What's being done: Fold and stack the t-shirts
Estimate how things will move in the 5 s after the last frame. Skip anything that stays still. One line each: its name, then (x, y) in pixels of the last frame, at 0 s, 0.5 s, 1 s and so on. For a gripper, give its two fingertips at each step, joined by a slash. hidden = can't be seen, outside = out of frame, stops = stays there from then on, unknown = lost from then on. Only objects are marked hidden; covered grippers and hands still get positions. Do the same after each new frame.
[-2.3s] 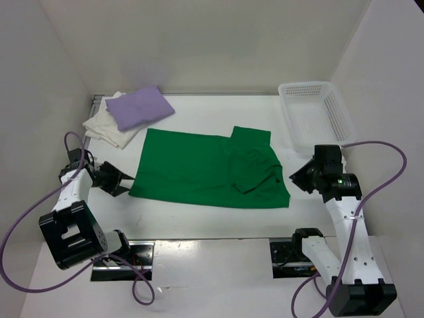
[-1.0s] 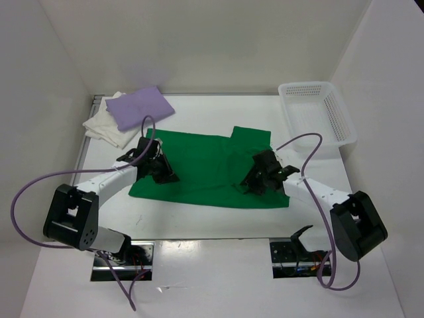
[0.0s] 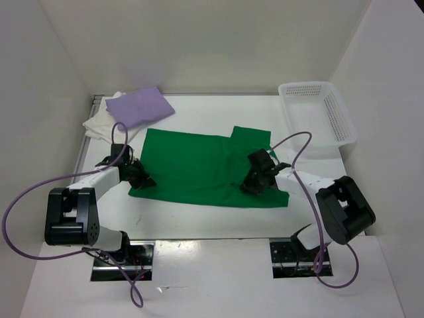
green t-shirt: (210, 170) (210, 170) (210, 170) (209, 171) (206, 174) (203, 177) stops
robot's left gripper: (155, 183)/(155, 183) (148, 188)/(148, 188) (147, 187)/(147, 187) (157, 179)/(157, 179) (141, 191)/(141, 191) (136, 180)/(136, 180) (149, 134)/(150, 132) (142, 133)/(146, 129) (139, 134)/(144, 131) (137, 137)/(143, 133) (142, 135)/(142, 135)
robot's right gripper: (241, 188)/(244, 190) (241, 186)/(243, 187) (226, 161)/(233, 165) (243, 178)/(243, 178) (249, 196)/(249, 196) (254, 199)/(255, 200) (250, 142)/(251, 142) (261, 133)/(268, 137) (259, 134)/(266, 137) (262, 135)/(262, 135) (262, 127)/(262, 127)

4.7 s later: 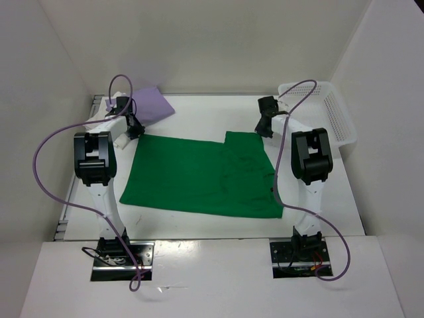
green t-shirt: (203, 177) (203, 177) (202, 180) (202, 186) (201, 189) stops
robot's left gripper: (139, 136)/(142, 134) (142, 134)/(142, 134) (136, 133)/(136, 133) (124, 160)/(124, 160) (124, 168)/(125, 168) (131, 165)/(133, 162) (152, 177)/(153, 176) (143, 182)/(145, 181) (152, 176)/(154, 174) (169, 177)/(171, 176) (169, 175)/(170, 174)
robot's right gripper: (262, 134)/(262, 134) (264, 123)/(264, 123) (268, 142)/(268, 142) (269, 169)/(269, 169) (273, 187)/(273, 187) (265, 183)/(265, 183) (230, 175)/(237, 177) (229, 174)/(237, 176) (228, 176)/(236, 177) (230, 180)/(233, 181) (231, 190)/(231, 190)

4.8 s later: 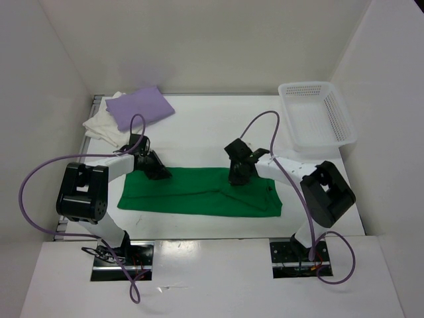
green t-shirt: (201, 191) (201, 191) (201, 191) (201, 191) (201, 191) (201, 191) (201, 190) (201, 190) (198, 187) (190, 180) (168, 158)
robot's left gripper: (169, 176)/(171, 175) (168, 175)/(169, 173) (172, 166)/(173, 164) (172, 163)/(173, 162) (167, 168)/(168, 166) (166, 173)/(167, 171) (163, 171)/(163, 171) (155, 170)/(156, 169) (162, 146)/(165, 143) (169, 152)/(173, 150) (163, 151)/(168, 149)
robot's right gripper: (232, 184)/(232, 184) (220, 204)/(222, 204) (235, 192)/(235, 192) (265, 160)/(271, 164) (267, 162)/(270, 164) (265, 163)/(270, 166) (269, 164)/(269, 164) (271, 163)/(275, 165) (256, 167)/(256, 167) (238, 181)/(238, 181) (207, 113)/(211, 115)

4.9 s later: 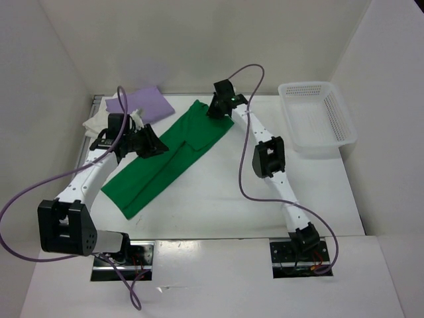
green t-shirt: (168, 158) (168, 158) (168, 158) (181, 159) (209, 162) (210, 162) (210, 162) (210, 163) (210, 157) (211, 148) (212, 145)
robot's left gripper: (164, 151)/(168, 149) (151, 147)/(155, 144) (146, 146)/(151, 143) (153, 152)/(158, 149) (176, 176)/(182, 174) (176, 210)/(185, 206) (185, 219)/(190, 217) (188, 220)/(188, 220) (183, 203)/(183, 203) (185, 156)/(185, 156) (178, 149)/(181, 148)
robot's right gripper: (206, 116)/(208, 116) (187, 143)/(195, 145) (166, 187)/(177, 190) (180, 182)/(180, 182) (231, 179)/(240, 184) (234, 212)/(242, 217) (233, 219)/(238, 222) (233, 221)/(233, 221) (235, 213)/(235, 213) (235, 155)/(235, 155) (237, 149)/(242, 152)

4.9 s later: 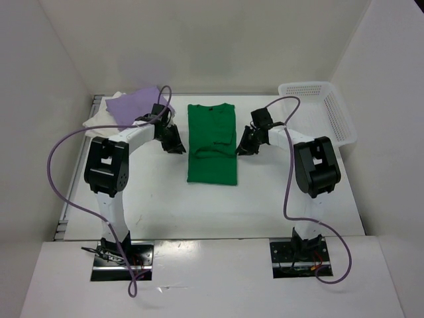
green t-shirt: (212, 145) (212, 145) (212, 145) (212, 145) (212, 145) (212, 145) (212, 160) (213, 167) (214, 162) (213, 159) (213, 158)
robot's left gripper: (182, 152)/(185, 151) (202, 166)/(204, 165) (196, 182)/(198, 181) (193, 179)/(197, 177) (184, 182)/(192, 177) (190, 183)/(192, 182) (188, 191)/(188, 191) (184, 172)/(184, 172) (190, 146)/(190, 146) (185, 135)/(189, 131) (199, 173)/(202, 172)
robot's right gripper: (236, 152)/(238, 153) (233, 146)/(233, 146) (214, 161)/(214, 161) (217, 145)/(217, 145) (231, 174)/(239, 178) (234, 180)/(239, 182) (237, 188)/(237, 188) (239, 176)/(239, 176) (239, 144)/(239, 144) (243, 134)/(243, 134) (226, 155)/(226, 155)

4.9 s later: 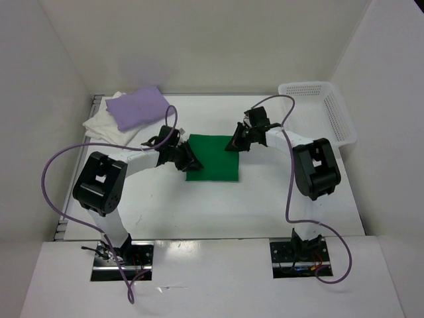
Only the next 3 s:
green t-shirt: (213, 158) (213, 158) (213, 158) (219, 154) (194, 139) (162, 122) (136, 108)
robot's left gripper: (200, 168)/(202, 166) (195, 180)/(203, 175) (183, 168)/(193, 160) (203, 153)/(203, 153) (178, 88)/(178, 88) (102, 150)/(103, 135) (134, 132)/(143, 118)
robot's right gripper: (226, 149)/(226, 149) (227, 160)/(227, 160) (223, 139)/(231, 144) (228, 146)/(235, 150) (243, 147)/(250, 152) (242, 150)/(250, 155) (241, 155)/(255, 164)

